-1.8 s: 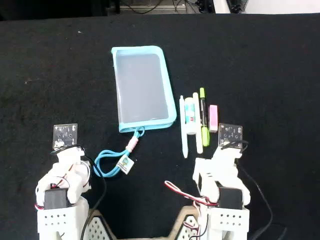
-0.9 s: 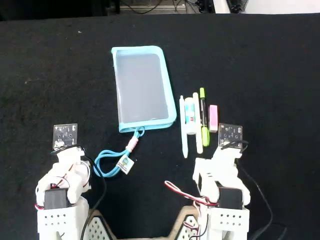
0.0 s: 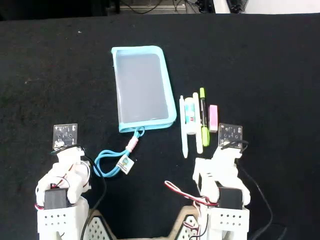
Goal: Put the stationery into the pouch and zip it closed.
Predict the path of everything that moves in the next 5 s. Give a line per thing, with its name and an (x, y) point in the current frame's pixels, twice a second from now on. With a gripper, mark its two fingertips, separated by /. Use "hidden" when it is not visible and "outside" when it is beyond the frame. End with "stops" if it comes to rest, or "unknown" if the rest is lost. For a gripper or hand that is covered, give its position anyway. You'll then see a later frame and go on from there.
left gripper: (74, 151)/(78, 152) (74, 151)/(78, 152) (74, 151)/(78, 152) (74, 151)/(78, 152) (75, 147)/(79, 147) (77, 139)/(81, 139) (79, 131)/(83, 131) (66, 111)/(69, 111) (60, 111)/(63, 111) (59, 113)/(63, 113) (60, 115)/(63, 114)
right gripper: (216, 152)/(220, 152) (216, 152)/(220, 152) (216, 152)/(220, 152) (216, 152)/(220, 152) (216, 152)/(220, 152) (216, 150)/(220, 150) (216, 149)/(220, 149) (216, 146)/(221, 146) (204, 132)/(212, 130) (192, 118)/(204, 112) (163, 120)/(178, 113)

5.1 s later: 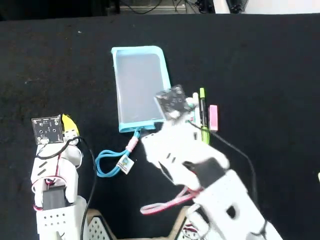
translucent blue zipper pouch: (143, 89) (143, 89) (143, 89) (143, 88) (143, 88) (144, 89) (145, 92) (143, 95) (143, 95) (142, 95) (139, 93)
left gripper: (60, 115)/(63, 115) (60, 115)/(63, 115) (60, 115)/(63, 115) (60, 115)/(63, 115) (60, 115)/(63, 115) (60, 115)/(63, 115) (60, 115)/(63, 115) (60, 115)/(63, 115) (60, 115)/(63, 115) (62, 115)/(67, 115) (74, 116)/(84, 115)
right gripper: (157, 121)/(171, 114) (137, 135)/(152, 128) (131, 142)/(148, 137) (132, 142)/(146, 138) (133, 142)/(143, 139) (139, 144)/(147, 140) (152, 150)/(159, 146) (157, 157)/(164, 153) (156, 158)/(163, 153) (151, 154)/(158, 149) (137, 138)/(143, 134)

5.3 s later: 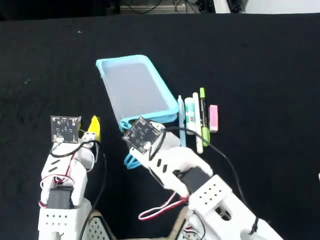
left gripper: (81, 117)/(94, 116) (91, 120)/(105, 121) (102, 123)/(115, 126) (110, 126)/(123, 130) (110, 127)/(122, 131) (109, 123)/(122, 127) (110, 118)/(123, 123) (109, 114)/(119, 119) (99, 114)/(105, 115) (101, 124)/(119, 128) (115, 121)/(130, 132)
right gripper: (129, 128)/(134, 124) (128, 127)/(134, 123) (127, 126)/(133, 121) (126, 125)/(132, 120) (126, 125)/(132, 120) (126, 125)/(131, 120) (126, 124)/(131, 119) (126, 123)/(131, 117) (125, 125)/(130, 119) (125, 124)/(130, 118) (127, 122)/(133, 115)

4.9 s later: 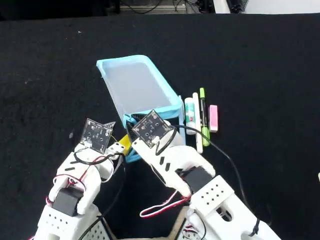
translucent blue zipper pouch: (139, 90) (138, 88) (137, 87) (135, 86) (125, 90) (115, 94) (123, 92) (139, 88) (131, 91) (123, 94) (114, 97)
left gripper: (115, 122)/(131, 133) (112, 119)/(128, 128) (108, 117)/(126, 123) (103, 114)/(120, 118) (90, 113)/(101, 116) (77, 113)/(82, 113) (86, 113)/(90, 115) (95, 107)/(100, 109) (90, 103)/(94, 105) (85, 99)/(89, 101) (79, 94)/(83, 97)
right gripper: (127, 121)/(133, 115) (127, 122)/(133, 116) (127, 123)/(133, 116) (128, 123)/(134, 116) (136, 120)/(141, 113) (145, 118)/(149, 110) (146, 116)/(153, 109) (146, 116)/(153, 109) (147, 111)/(153, 105) (147, 106)/(153, 100) (148, 101)/(154, 95)

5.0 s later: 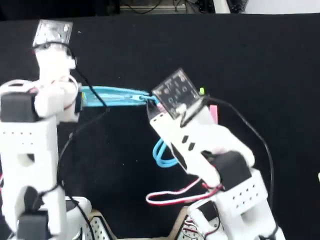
translucent blue zipper pouch: (114, 97) (112, 92) (111, 93) (113, 99) (120, 94) (127, 93) stops
left gripper: (79, 94)/(83, 97) (76, 84)/(80, 82) (78, 86)/(82, 85) (79, 96)/(82, 95) (89, 103)/(92, 104) (97, 105)/(100, 106) (98, 106)/(101, 108) (98, 108)/(102, 109) stops
right gripper: (148, 101)/(154, 95) (144, 97)/(151, 93) (147, 96)/(153, 93) (154, 95)/(162, 92) (161, 108)/(178, 100) (213, 110)/(230, 107) (214, 112)/(229, 110) (215, 113)/(229, 113) (216, 115)/(228, 115) (232, 125)/(244, 123) (248, 134)/(261, 130)

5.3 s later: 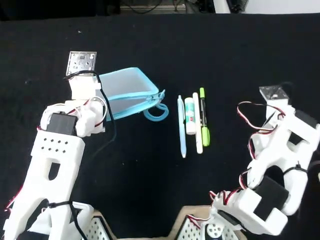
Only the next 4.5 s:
right gripper: (258, 140)/(270, 135) (257, 144)/(270, 140) (256, 147)/(270, 145) (254, 143)/(268, 143) (252, 139)/(266, 140) (251, 140)/(266, 140) (251, 141)/(265, 139) (251, 142)/(265, 139) (252, 140)/(265, 140) (252, 138)/(265, 141)

